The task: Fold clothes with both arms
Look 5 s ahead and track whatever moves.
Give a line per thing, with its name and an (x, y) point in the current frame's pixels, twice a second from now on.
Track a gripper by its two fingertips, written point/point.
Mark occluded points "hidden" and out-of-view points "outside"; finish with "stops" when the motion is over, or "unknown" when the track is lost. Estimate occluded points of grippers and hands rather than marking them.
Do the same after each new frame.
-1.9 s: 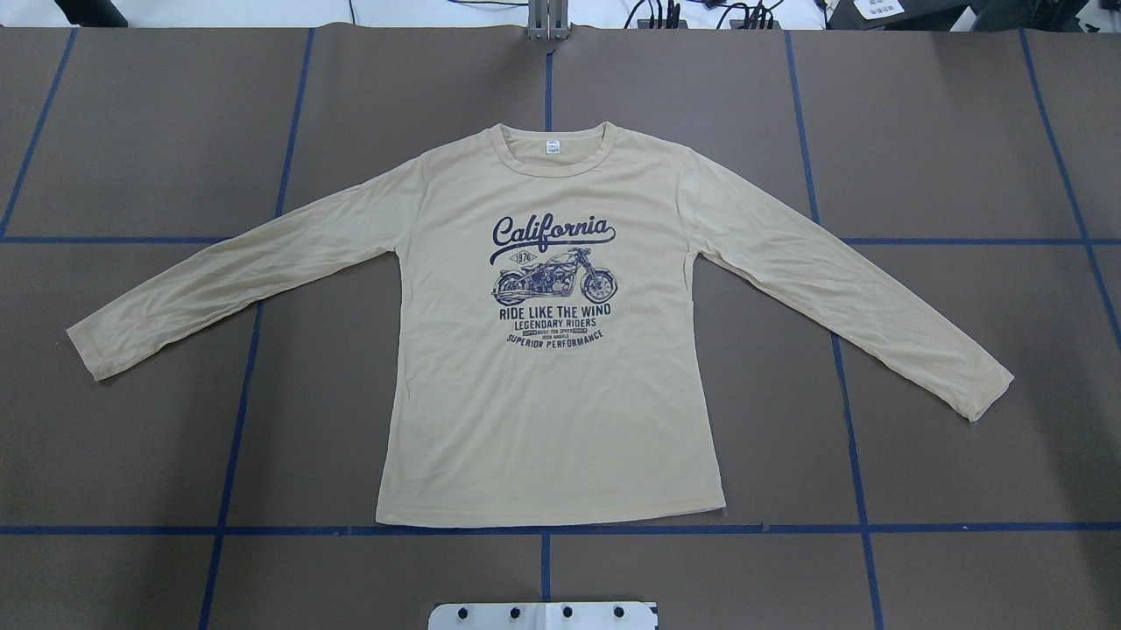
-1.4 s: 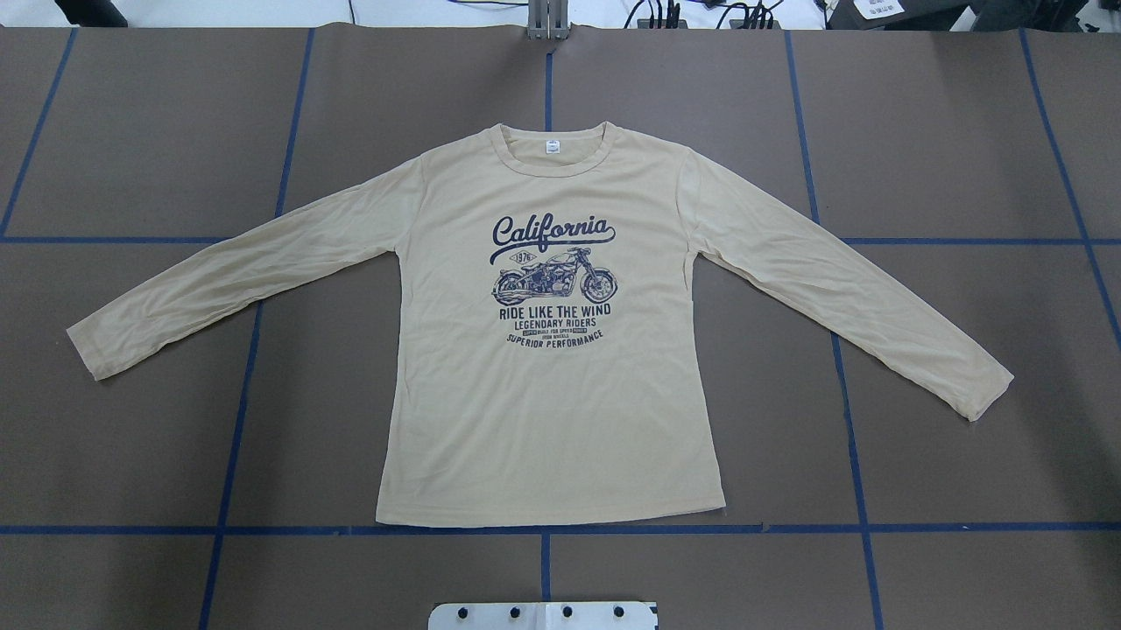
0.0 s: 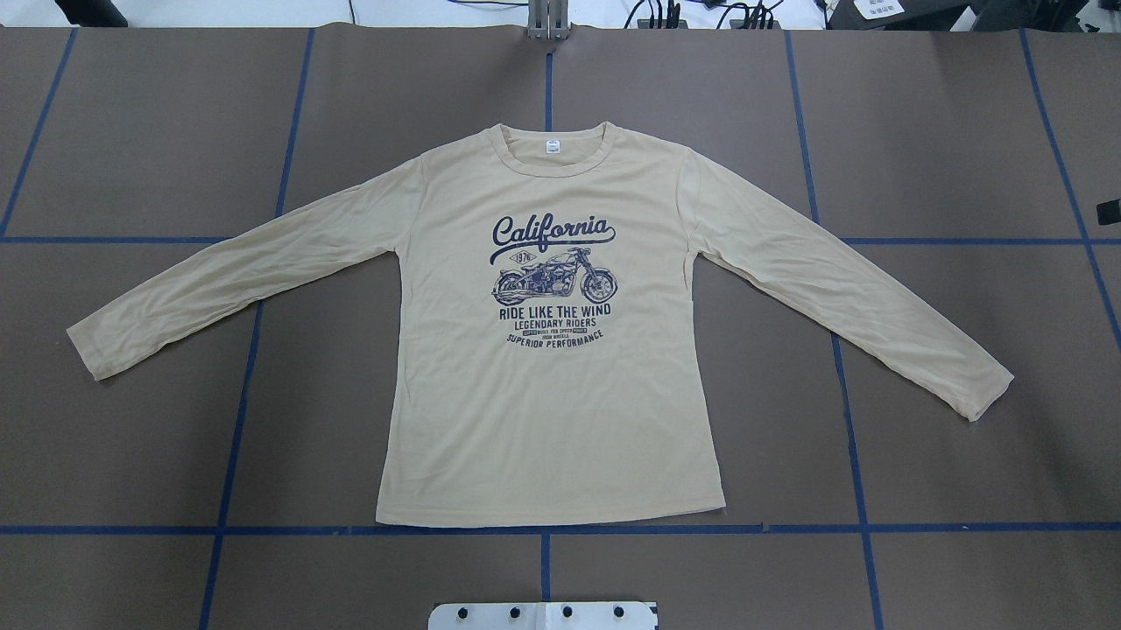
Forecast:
robot's right gripper: (1094, 221)/outside (997, 311)/(1061, 315) (948, 359)/(1010, 364) (936, 385)/(984, 386) (947, 402)/(989, 402) (953, 408)/(983, 407) (952, 408)/(979, 408) (957, 408)/(976, 407) (968, 406)/(970, 405) (961, 380)/(963, 380) (921, 290)/(922, 290)

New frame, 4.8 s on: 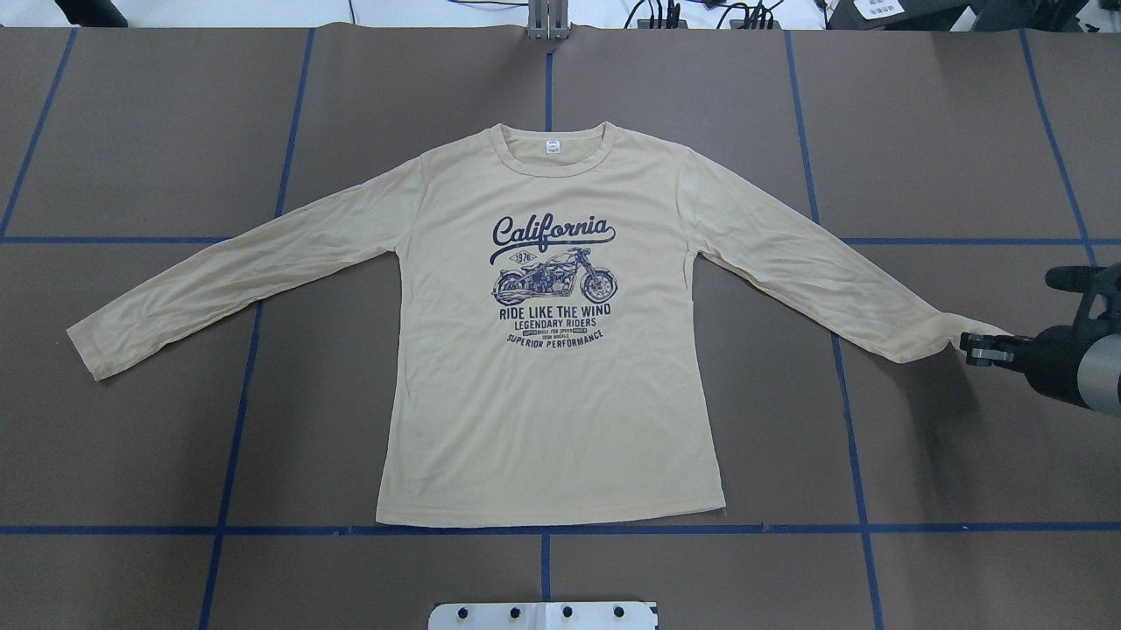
cream long-sleeve shirt: (543, 313) (530, 312) (511, 312) (499, 316) stops
robot's left gripper: outside outside outside outside outside outside outside outside outside outside/(52, 296) (22, 298)/(71, 316)
robot's right gripper: (958, 339)/(960, 339) (848, 238)/(850, 238) (658, 141)/(661, 141) (512, 96)/(515, 96) (406, 159)/(408, 159) (364, 184)/(401, 192) (357, 164)/(429, 182) (516, 160)/(593, 168) (769, 200)/(849, 188) (992, 240)/(1063, 219) (1077, 268)/outside

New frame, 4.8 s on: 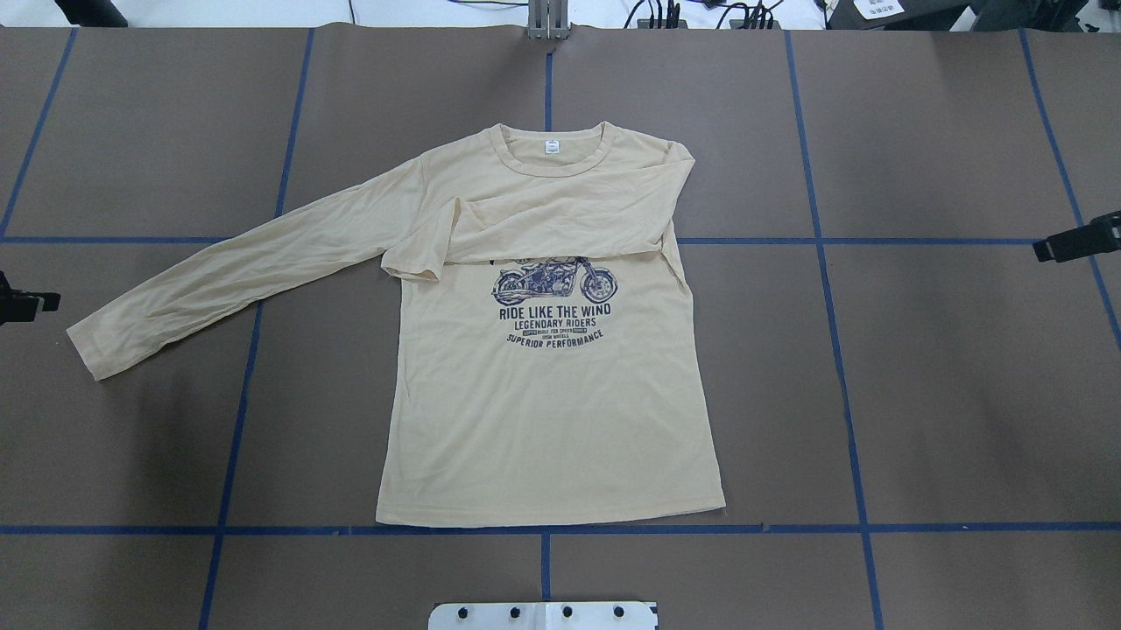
cream long-sleeve shirt: (494, 320) (494, 320) (494, 320) (494, 320) (494, 320) (494, 320) (496, 320) (507, 319) (525, 320) (538, 324) (541, 326)
robot's left gripper: (12, 287)/(63, 309) (39, 310)/(84, 325) (54, 320)/(89, 331) (62, 321)/(90, 330) (70, 326)/(96, 334) (81, 332)/(93, 336) (93, 330)/(94, 331) (149, 279)/(149, 279) (319, 204)/(320, 204) (497, 132)/(498, 133) (619, 160)/(621, 160)
robot's right gripper: (1060, 262)/outside (1081, 268)/outside stops

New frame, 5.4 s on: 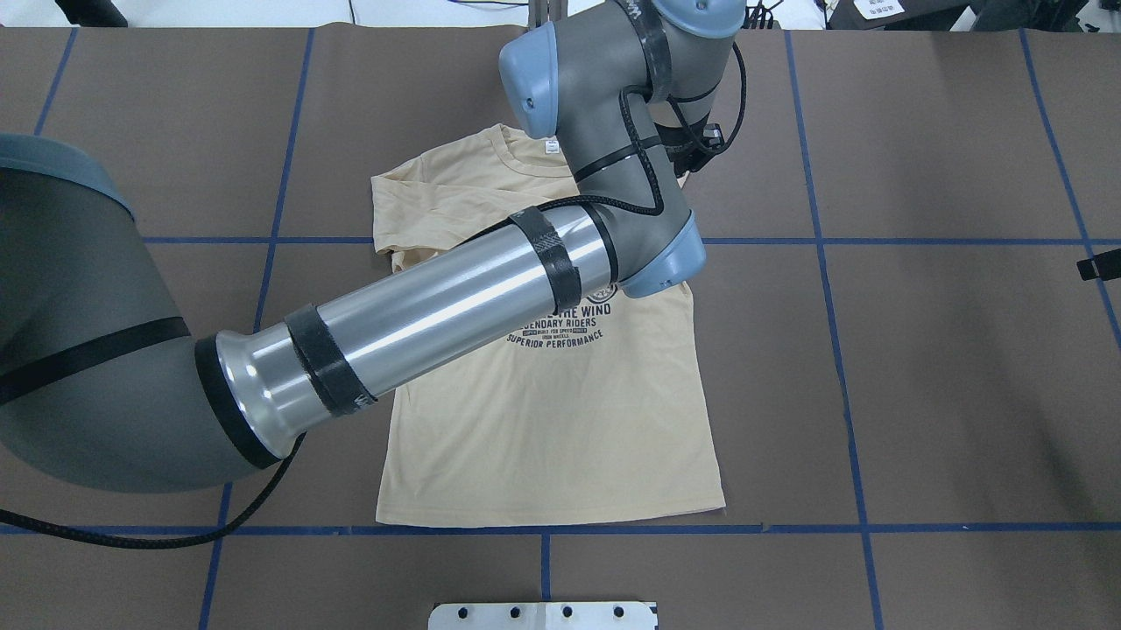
robot's left gripper: (642, 194)/(675, 187) (618, 188)/(687, 186) (487, 232)/(555, 243) (330, 305)/(398, 325) (316, 432)/(383, 444) (352, 505)/(401, 510) (380, 512)/(408, 515) stops
robot's right gripper: (1081, 271)/outside (1047, 257)/(1116, 243) (899, 298)/(969, 295) (781, 405)/(851, 405) (728, 446)/(801, 447) (712, 445)/(786, 447) stops

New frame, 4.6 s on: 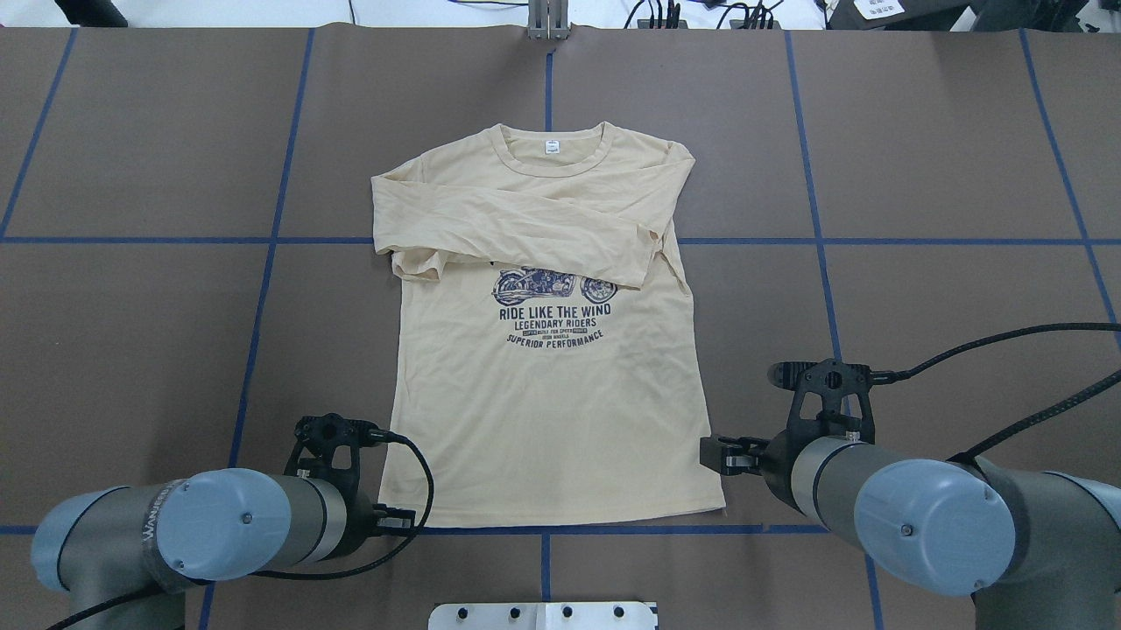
cream long-sleeve shirt: (543, 327) (543, 327) (543, 327) (543, 327) (543, 327) (543, 327) (543, 327) (543, 327) (543, 327) (543, 327) (543, 358)
robot's right gripper: (714, 443)/(788, 445) (714, 443)/(788, 445) (715, 444)/(788, 445) (712, 444)/(784, 445) (692, 462)/(744, 465) (700, 473)/(726, 474) (702, 479)/(730, 480) (702, 486)/(727, 487) (705, 490)/(728, 490) (715, 490)/(716, 490) (713, 487)/(713, 487)

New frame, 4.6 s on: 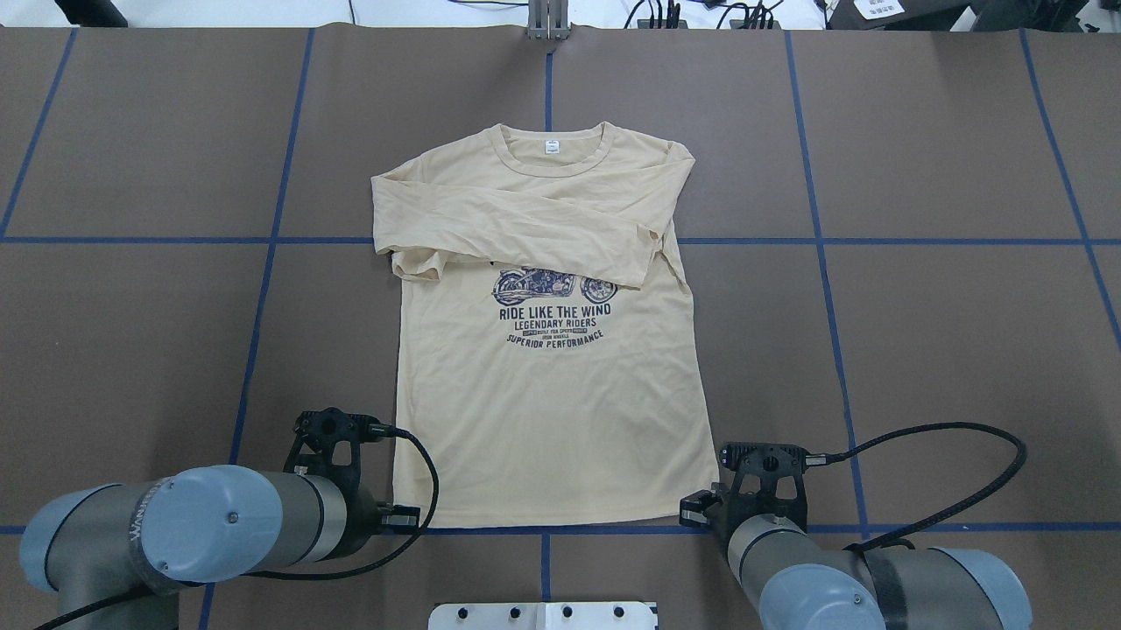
cream long-sleeve shirt: (543, 327) (542, 368) (542, 408) (541, 448) (531, 396) (534, 374) (532, 360) (532, 357) stops
robot's left gripper: (398, 514)/(399, 514) (398, 518)/(399, 518) (362, 583)/(364, 584) (360, 616)/(362, 616) (381, 483)/(382, 483) (362, 385)/(363, 385) (369, 320)/(371, 320) (367, 286)/(369, 286) (370, 276)/(372, 275) (369, 259)/(371, 259) (320, 250)/(380, 257)
robot's right gripper: (714, 490)/(715, 490) (716, 487)/(717, 487) (743, 563)/(744, 563) (748, 568)/(748, 568) (695, 425)/(696, 425) (707, 339)/(708, 339) (688, 298)/(689, 298) (678, 275)/(679, 275) (678, 258)/(679, 258) (674, 240)/(679, 240) (649, 230)/(706, 239)

